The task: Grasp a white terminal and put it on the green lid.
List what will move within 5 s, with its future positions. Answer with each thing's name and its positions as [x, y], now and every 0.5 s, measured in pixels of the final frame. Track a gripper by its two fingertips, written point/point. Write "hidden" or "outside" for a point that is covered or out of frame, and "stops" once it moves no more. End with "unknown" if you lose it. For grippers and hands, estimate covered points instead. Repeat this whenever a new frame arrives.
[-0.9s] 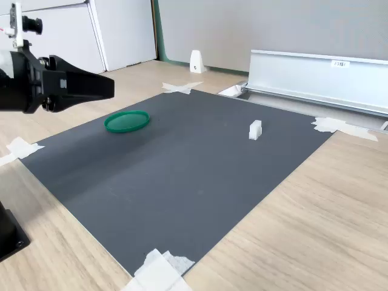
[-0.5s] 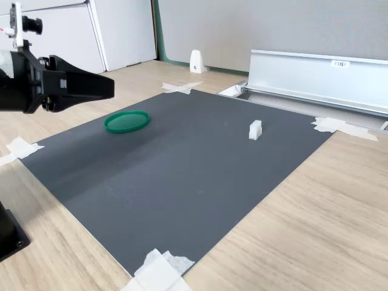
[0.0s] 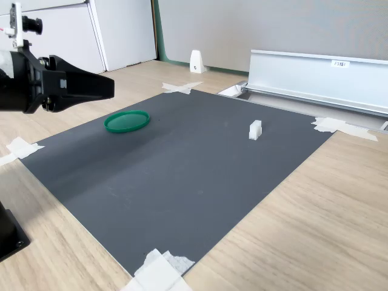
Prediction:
gripper: [105, 87]/[108, 87] [105, 87]/[108, 87] [105, 87]/[108, 87] [102, 46]/[105, 46] [124, 55]/[128, 55] [187, 61]/[189, 61] [191, 74]/[233, 80] [207, 100]/[247, 110] [203, 103]/[243, 115] [203, 87]/[246, 95] [234, 85]/[284, 93]

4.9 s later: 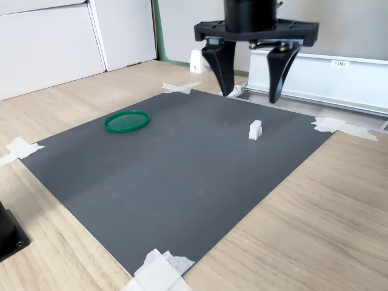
white terminal: [255, 130] [255, 130] [255, 130] [256, 130] [214, 117] [144, 97] [129, 101] [128, 111] [127, 117] stops
gripper: [229, 88]/[278, 96] [227, 105]/[272, 116] [234, 124]/[277, 133] [247, 127]/[267, 131] [219, 93]/[224, 94] [136, 85]/[141, 85] [127, 111]/[132, 111] [115, 110]/[138, 111] [114, 75]/[144, 73] outside outside

